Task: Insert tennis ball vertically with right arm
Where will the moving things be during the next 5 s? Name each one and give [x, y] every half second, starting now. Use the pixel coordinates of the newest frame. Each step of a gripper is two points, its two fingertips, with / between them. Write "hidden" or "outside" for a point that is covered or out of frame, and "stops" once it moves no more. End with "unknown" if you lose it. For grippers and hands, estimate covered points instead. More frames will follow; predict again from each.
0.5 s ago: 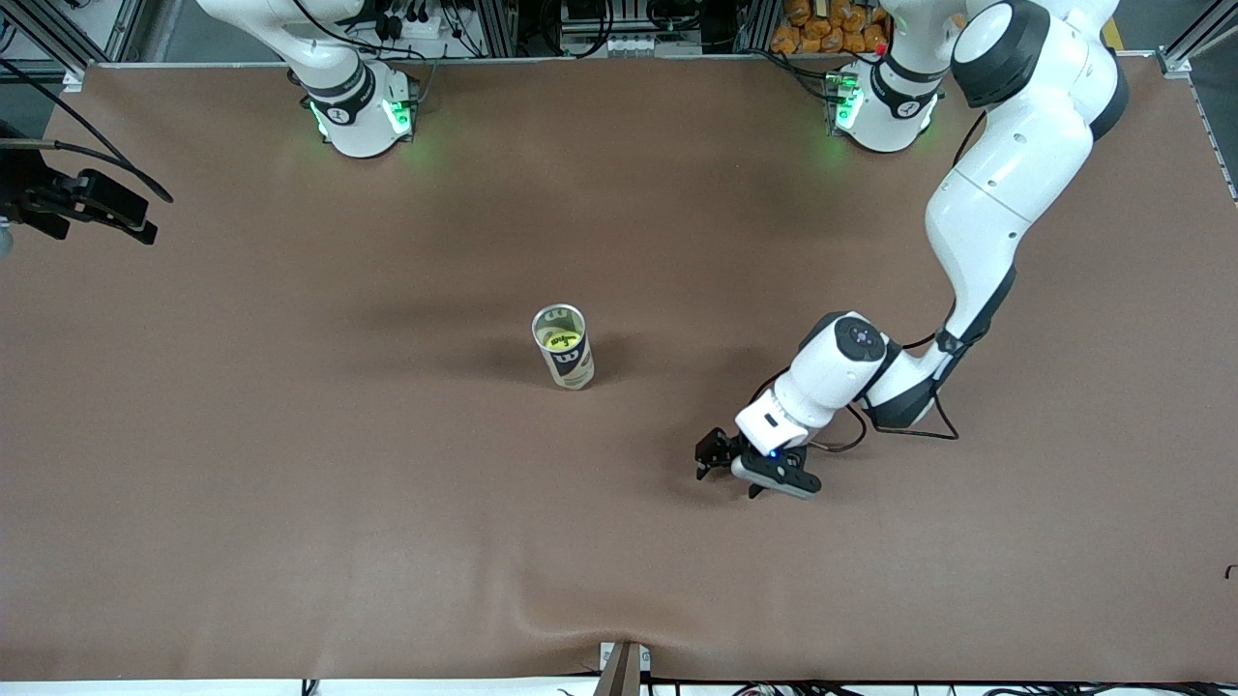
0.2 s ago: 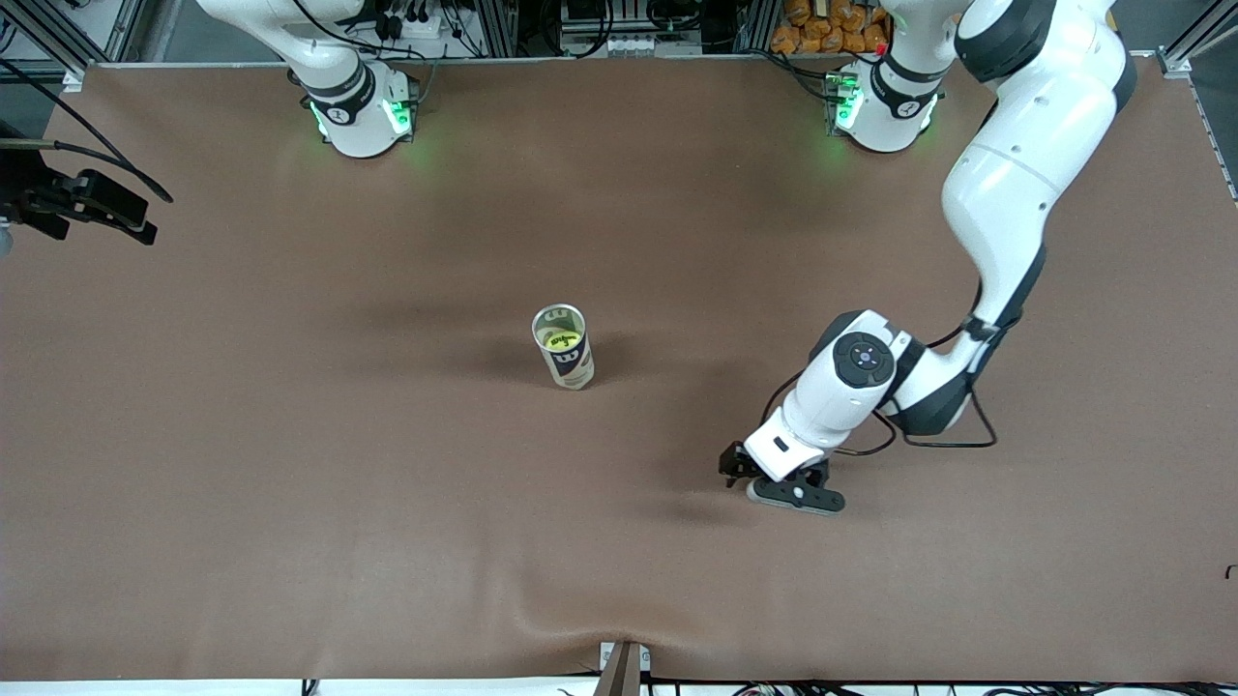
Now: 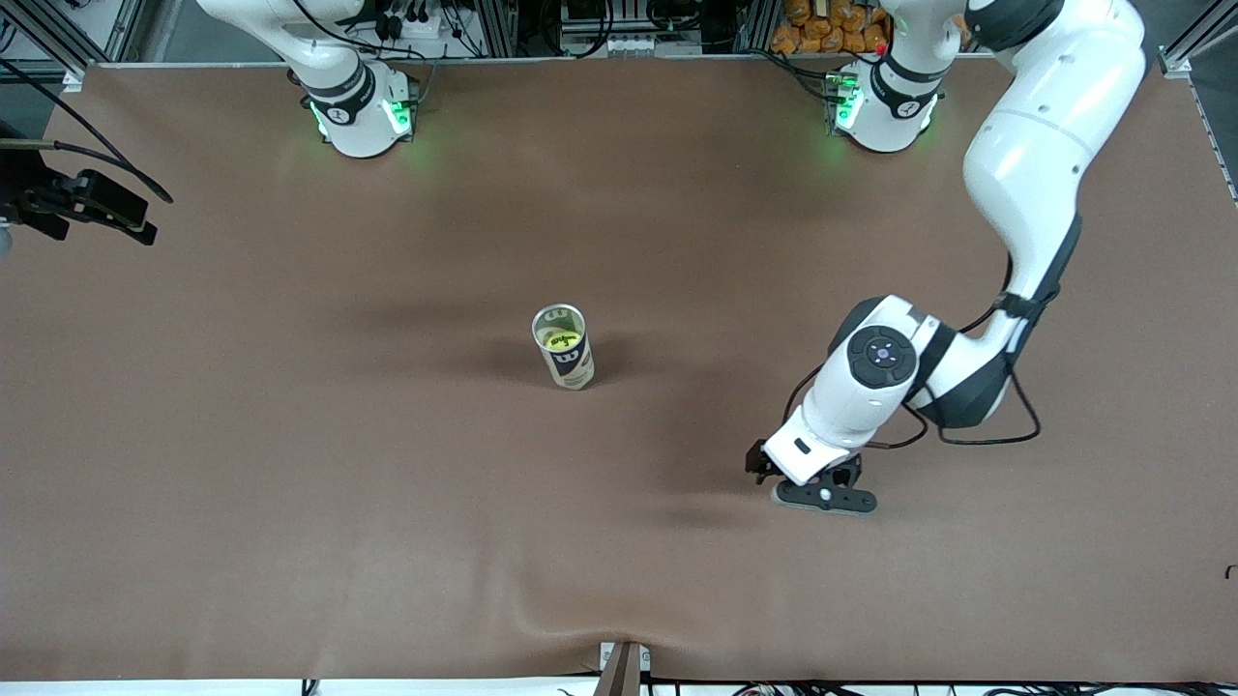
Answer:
robot's left gripper: [759, 481]/[817, 489] [839, 453]/[902, 451] [946, 423]/[1018, 421] [983, 382]/[1060, 373] [1004, 345]/[1085, 333] [1018, 308]/[1100, 295] [1066, 273]/[1148, 265] [1056, 252]/[1138, 243] [1040, 222]/[1118, 215] [1036, 206]/[1114, 198] [1041, 206]/[1121, 198]

